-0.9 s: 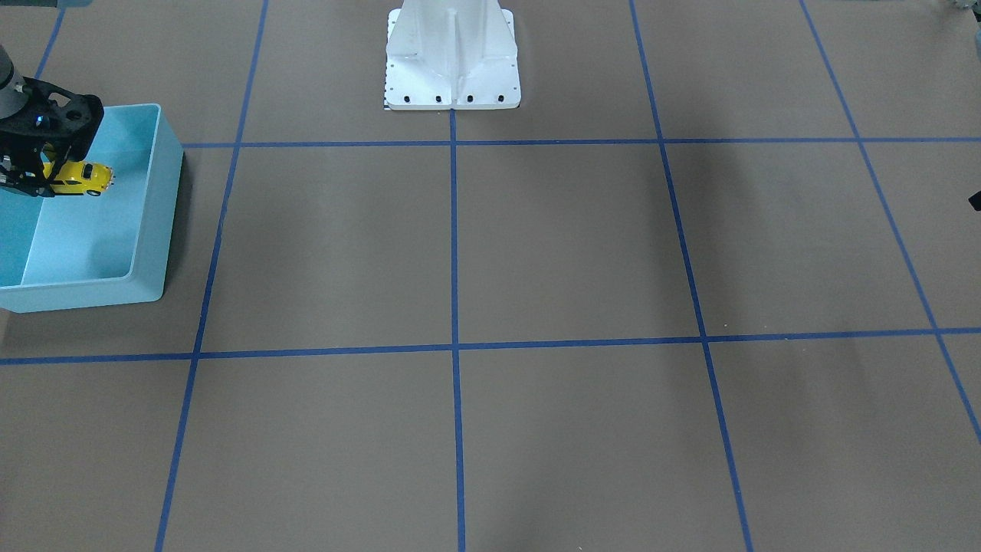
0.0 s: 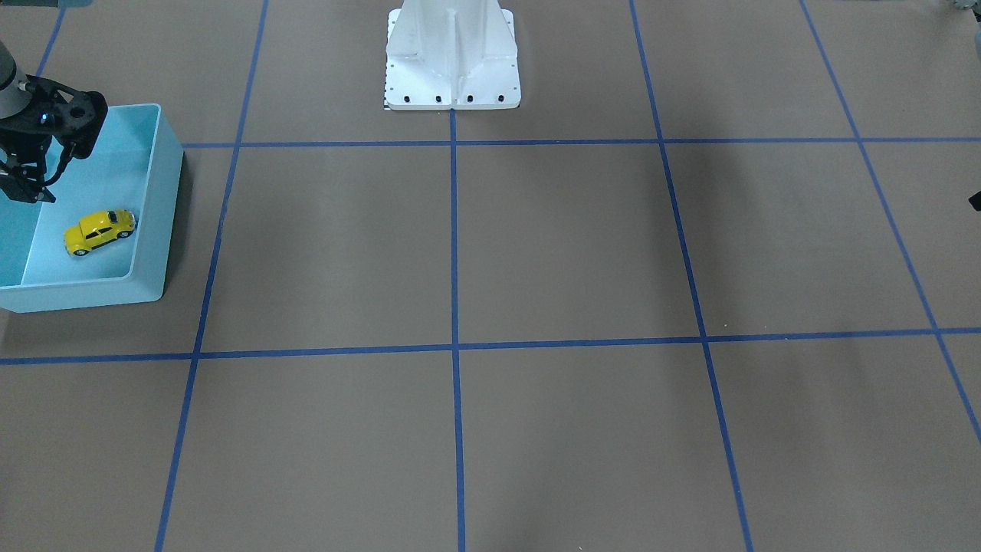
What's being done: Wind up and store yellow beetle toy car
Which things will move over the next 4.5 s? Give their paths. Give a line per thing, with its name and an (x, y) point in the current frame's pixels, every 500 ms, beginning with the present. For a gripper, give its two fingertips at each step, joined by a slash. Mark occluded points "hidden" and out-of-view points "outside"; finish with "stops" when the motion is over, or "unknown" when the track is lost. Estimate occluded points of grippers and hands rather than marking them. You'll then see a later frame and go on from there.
robot's left gripper: outside/(973, 207) outside/(973, 207) outside/(973, 207) outside outside outside outside/(979, 182) outside/(979, 176) stops
robot's right gripper: (67, 150)/(45, 200) (59, 156)/(30, 205) outside outside outside outside outside stops

